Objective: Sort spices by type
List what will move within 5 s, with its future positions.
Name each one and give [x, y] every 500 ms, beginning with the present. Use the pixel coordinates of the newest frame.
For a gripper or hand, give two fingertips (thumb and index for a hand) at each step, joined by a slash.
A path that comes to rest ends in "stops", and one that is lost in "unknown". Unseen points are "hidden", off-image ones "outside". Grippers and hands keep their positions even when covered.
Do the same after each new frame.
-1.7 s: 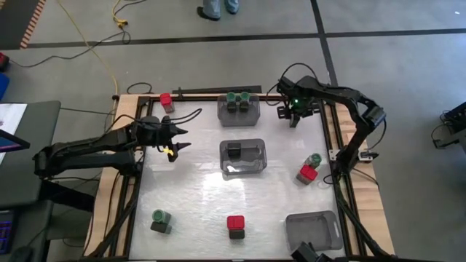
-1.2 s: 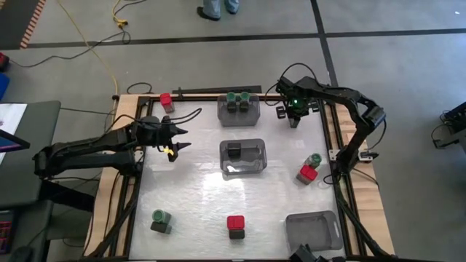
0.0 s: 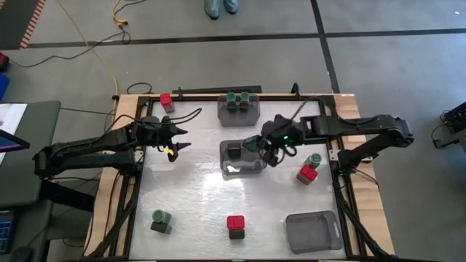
robot's right gripper: [256, 145]/[259, 139] [258, 147]/[258, 140] [252, 154]/[252, 148] [253, 155]/[253, 149] [251, 154]/[252, 148] [251, 152]/[251, 146] [250, 153]/[250, 145] stops

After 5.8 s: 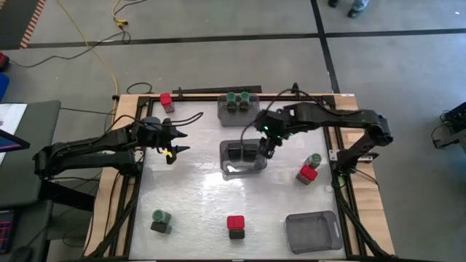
robot's left gripper: [188, 136]/[190, 147] [188, 136]/[190, 147] [188, 136]/[190, 147] [187, 137]/[189, 147] [187, 137]/[189, 147] [189, 129]/[193, 138] [187, 101]/[194, 110] [188, 100]/[195, 108] [193, 112]/[200, 120] [198, 125]/[203, 135] [199, 130]/[203, 141]
robot's right gripper: [260, 145]/[265, 135] [273, 159]/[279, 149] [263, 152]/[268, 142] [261, 152]/[266, 142] [260, 152]/[265, 142] [251, 145]/[256, 135] [251, 136]/[257, 127] [251, 136]/[257, 127] [267, 139]/[274, 130] [292, 146]/[299, 137] [305, 171]/[312, 164]

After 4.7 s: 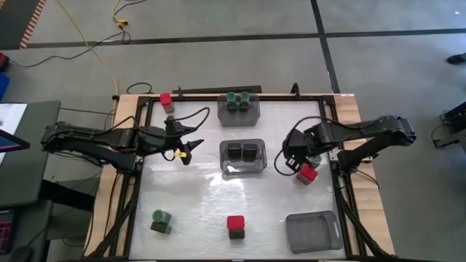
red-lidded spice container: [307, 175] hidden hidden hidden [307, 175] [307, 175] [304, 175] [301, 175] [298, 175] [282, 171] [262, 183]
robot's left gripper: [199, 129]/[204, 139] [198, 130]/[203, 141] [197, 131]/[202, 142] [197, 131]/[202, 142] [197, 131]/[202, 142] [197, 131]/[202, 142] [197, 131]/[202, 142] [197, 131]/[202, 142] [197, 131]/[202, 142] [197, 139]/[199, 151] [191, 154]/[190, 167]
robot's right gripper: [296, 155]/[303, 147] [305, 176]/[312, 169] [301, 179]/[311, 171] [301, 181]/[314, 173] [309, 181]/[323, 173] [310, 183]/[323, 174] [305, 178]/[317, 169] [299, 177]/[309, 168] [298, 177]/[305, 169] [282, 175]/[290, 167] [260, 186]/[268, 177]

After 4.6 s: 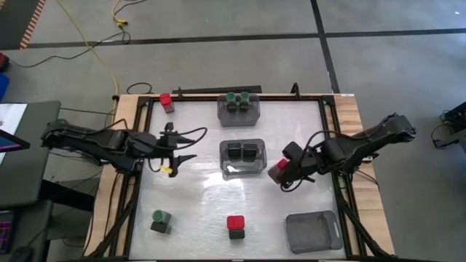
red-lidded spice container: [279, 170] [258, 186] [285, 202] [313, 219] [318, 222] stops
human hand: outside outside outside outside outside outside outside outside [434, 72]/[427, 72] [417, 120]/[408, 118] outside
robot's left gripper: [195, 142]/[197, 155] [191, 158]/[191, 171] [195, 167]/[194, 180] stops
robot's right gripper: [279, 174]/[287, 167] [259, 190]/[267, 180] [290, 216]/[294, 202] [323, 226]/[324, 212] [321, 228]/[319, 214] [319, 224]/[318, 211] stops

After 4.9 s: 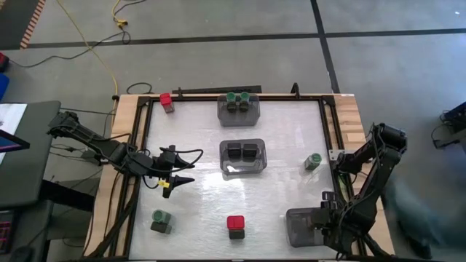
robot's left gripper: [195, 167]/[195, 179] [195, 167]/[195, 179] [195, 167]/[195, 179] [195, 167]/[195, 179] [195, 167]/[195, 179] [195, 162]/[195, 178] [195, 161]/[196, 177] [195, 164]/[195, 180] [202, 173]/[202, 190] [194, 204]/[190, 222] [177, 226]/[171, 244]
robot's right gripper: [320, 225]/[320, 212] [320, 222]/[320, 208] [320, 223]/[321, 207] [317, 220]/[319, 204] [305, 210]/[313, 196] [279, 195]/[290, 186] [268, 182]/[280, 176] [267, 180]/[279, 174] [268, 183]/[280, 176] [270, 187]/[281, 178] [271, 189]/[281, 178]

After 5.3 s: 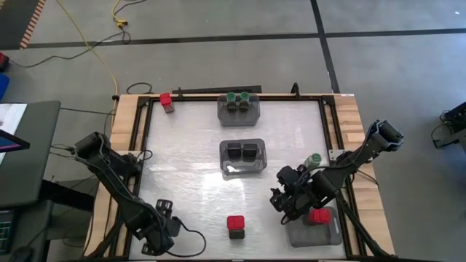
robot's left gripper: [167, 221]/[162, 239] [164, 223]/[159, 241] [164, 223]/[160, 238] [162, 225]/[160, 235] [176, 226]/[176, 233] [209, 175]/[209, 182] [232, 155]/[232, 162] [233, 159]/[233, 164] stops

